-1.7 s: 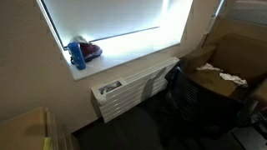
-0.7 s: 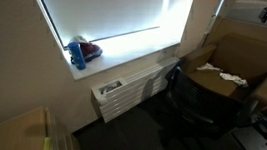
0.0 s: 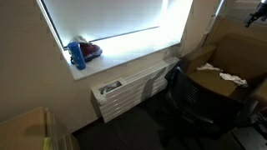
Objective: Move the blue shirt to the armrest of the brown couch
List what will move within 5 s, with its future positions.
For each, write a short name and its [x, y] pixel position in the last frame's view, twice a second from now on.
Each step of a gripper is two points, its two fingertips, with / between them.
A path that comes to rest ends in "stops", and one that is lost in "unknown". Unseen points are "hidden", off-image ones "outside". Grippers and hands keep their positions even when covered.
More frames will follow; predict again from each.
gripper: [261, 20]/[247, 26] [236, 37]/[228, 41] [231, 40]/[224, 43] [208, 54]/[204, 56] [208, 58]/[205, 59] [200, 69]/[198, 70] [201, 72]/[199, 73] [199, 77]/[197, 79] [196, 76]/[195, 79] [197, 82]/[196, 85] [197, 83]/[196, 86]

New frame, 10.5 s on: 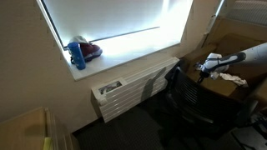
blue shirt: [191, 93] [194, 87] [199, 82] [205, 76] [208, 73] [215, 73] [235, 78] [246, 86] [247, 90] [250, 91] [253, 90]
gripper: [197, 86]/[197, 86] [202, 78]/[202, 78] [211, 67]/[211, 67] [219, 57]/[218, 57] [225, 53]/[225, 53] [233, 53]/[233, 53] outside outside outside outside outside

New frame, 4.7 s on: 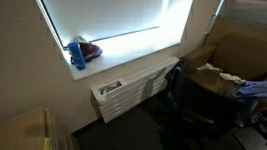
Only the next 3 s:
blue shirt: [251, 90] [254, 90] [257, 84] [257, 86] stops

